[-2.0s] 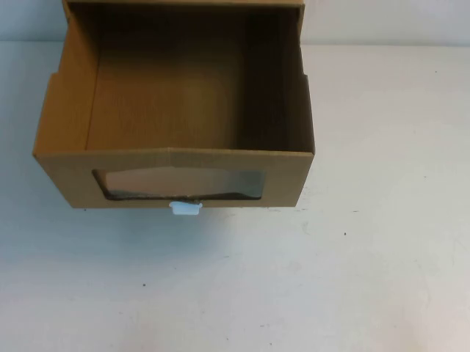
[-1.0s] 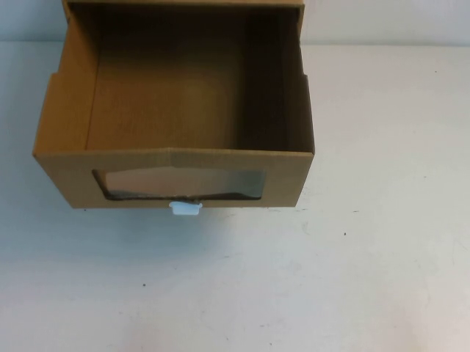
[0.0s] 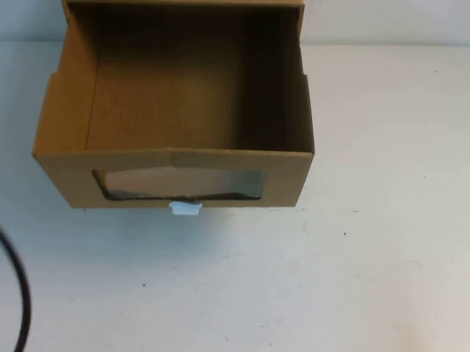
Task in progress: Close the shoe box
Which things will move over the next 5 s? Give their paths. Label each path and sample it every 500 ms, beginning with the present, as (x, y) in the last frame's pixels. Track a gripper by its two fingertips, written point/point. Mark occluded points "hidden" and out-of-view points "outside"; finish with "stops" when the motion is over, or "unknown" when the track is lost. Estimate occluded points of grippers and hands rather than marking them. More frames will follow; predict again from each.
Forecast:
brown cardboard shoe box drawer with window: (176, 107) (176, 107) (177, 108) (178, 108) (178, 108) (178, 107) (178, 102) (180, 87) (178, 84) (177, 80) (176, 75)
right gripper: outside outside outside outside (393, 198)/(392, 213) (197, 198)/(200, 212) (156, 150)/(159, 163) (156, 81)/(157, 93) (155, 52)/(157, 65) (144, 91)/(148, 105) (95, 106)/(100, 119)

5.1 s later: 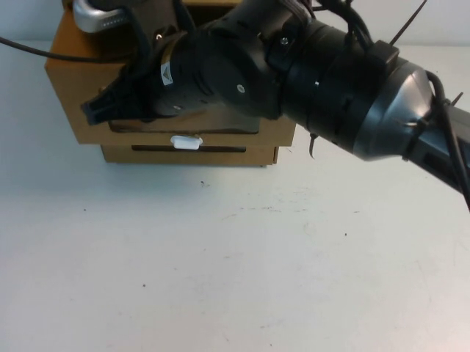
brown cardboard shoe box drawer with window: (176, 74) (178, 64) (182, 54) (184, 49) stops
right gripper: (84, 107)/(89, 120) (113, 69)/(117, 81) (131, 45)/(134, 57) (136, 41)/(139, 53) (127, 52)/(131, 62) (313, 169)/(311, 180) (453, 287)/(445, 297) (453, 329)/(445, 335) (441, 351)/(430, 351) outside outside

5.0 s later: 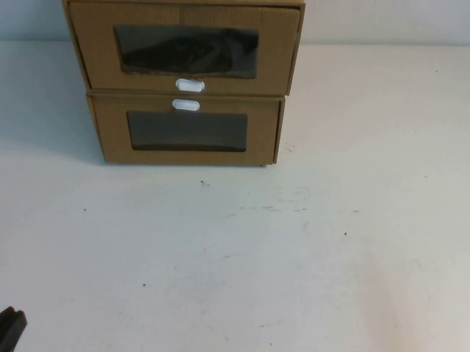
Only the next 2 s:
left gripper: (10, 308)/(22, 313) (10, 308)/(22, 313) (10, 308)/(22, 313) (6, 306)/(18, 311) (1, 303)/(12, 308)

